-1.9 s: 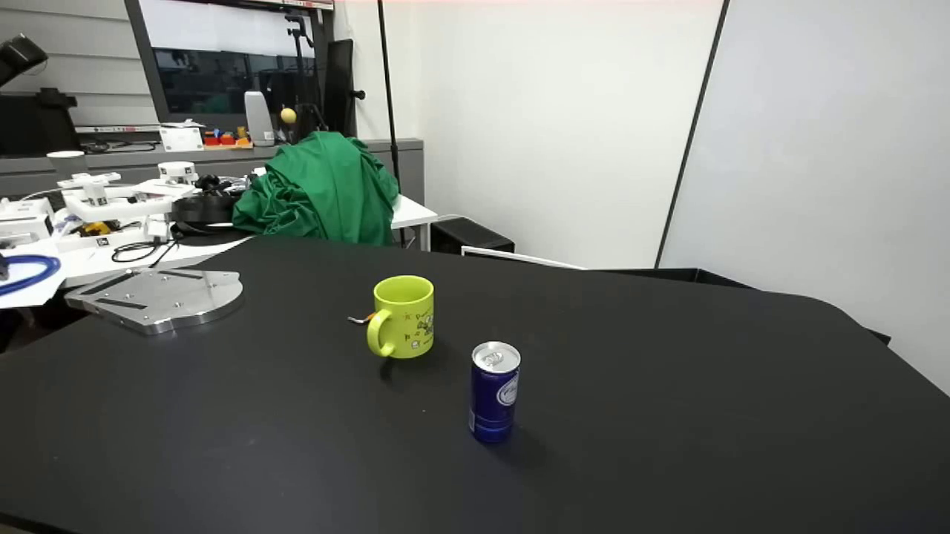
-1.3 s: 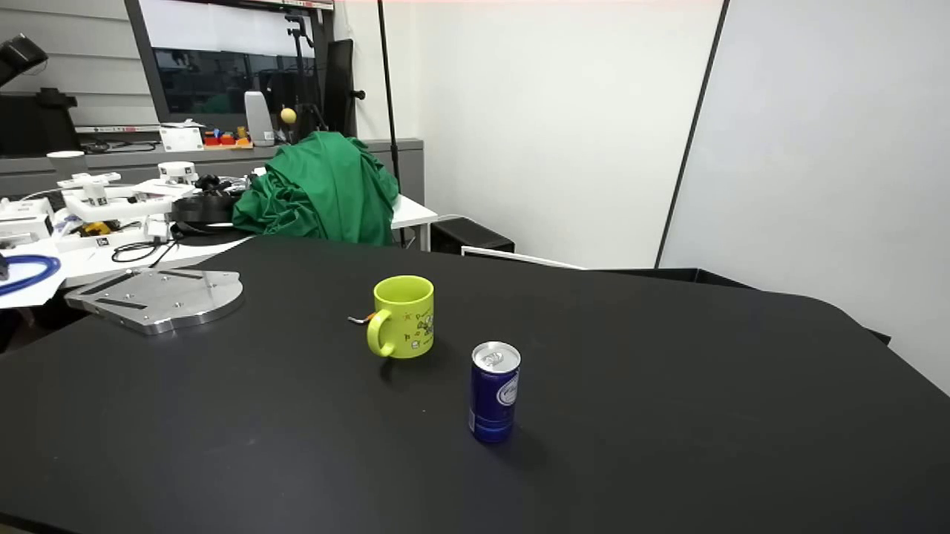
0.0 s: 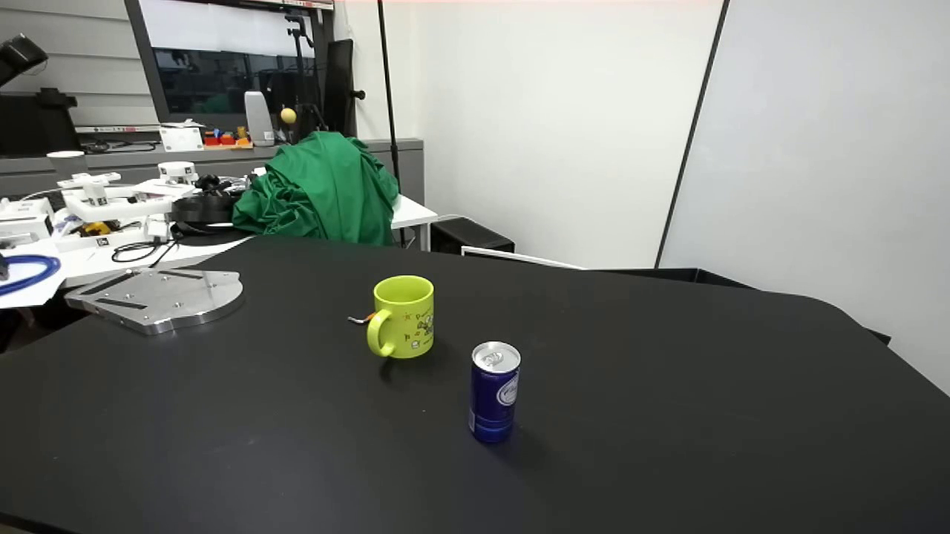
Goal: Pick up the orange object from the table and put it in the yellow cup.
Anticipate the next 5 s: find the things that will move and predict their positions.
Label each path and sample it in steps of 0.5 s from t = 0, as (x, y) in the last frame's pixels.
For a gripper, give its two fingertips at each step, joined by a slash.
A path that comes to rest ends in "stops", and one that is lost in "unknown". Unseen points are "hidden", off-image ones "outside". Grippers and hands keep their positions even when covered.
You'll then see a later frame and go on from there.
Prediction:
gripper: outside outside outside (477, 38)/(411, 43) (457, 92)/(412, 83) (427, 142)/(387, 131) (431, 149)/(391, 139) (445, 226)/(408, 214) (431, 256)/(398, 238) (422, 271)/(390, 252) (418, 280)/(386, 261)

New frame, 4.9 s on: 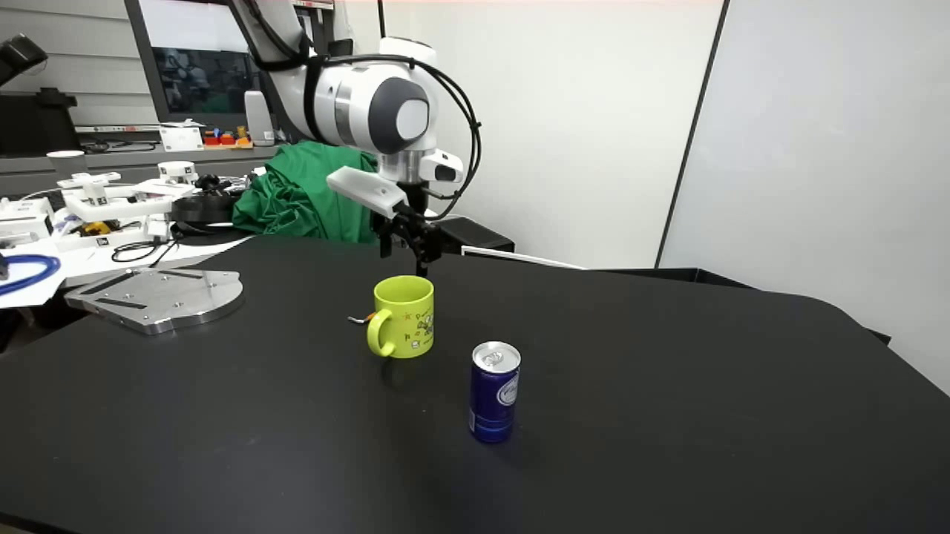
orange hex key: (389, 310) (389, 310) (389, 310) (389, 310) (390, 307) (391, 302) (402, 278) (412, 253) (420, 232) (405, 238) (388, 240)
gripper: (420, 276)/(387, 257) (413, 293)/(380, 275) (415, 299)/(383, 281) (413, 306)/(388, 292) (408, 300)/(400, 296) (409, 293)/(406, 292) (421, 271)/(419, 269) (441, 238)/(438, 237) (441, 225)/(438, 223) (432, 244)/(429, 243) (416, 247)/(413, 246)

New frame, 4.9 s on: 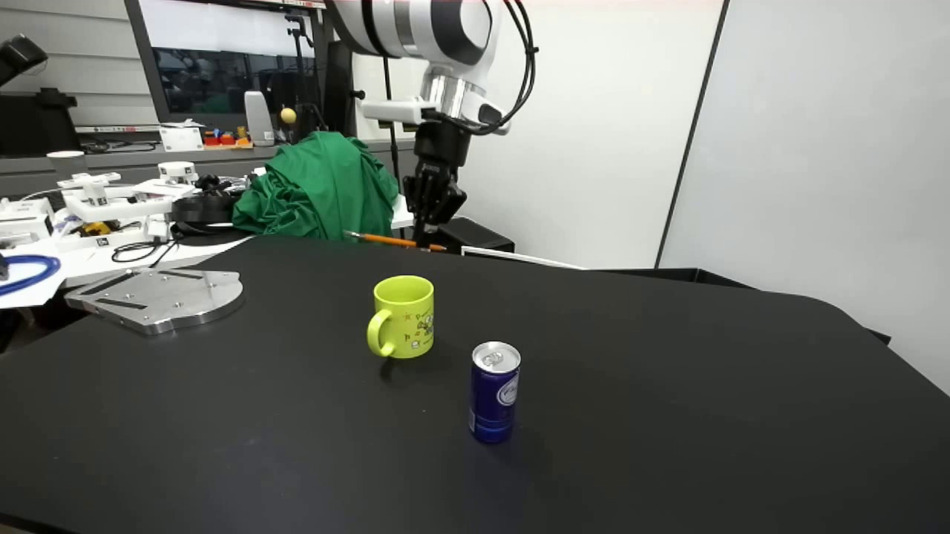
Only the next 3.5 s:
orange hex key: (395, 242) (374, 239) (367, 243) (373, 248) (379, 254) (381, 267) (383, 282) (385, 298)
gripper: (422, 247)/(418, 246) (396, 252)/(393, 250) (390, 260)/(388, 257) (393, 268)/(391, 266) (394, 275)/(393, 272) (400, 285)/(400, 282) (402, 291)/(402, 288) (404, 296)/(404, 282)

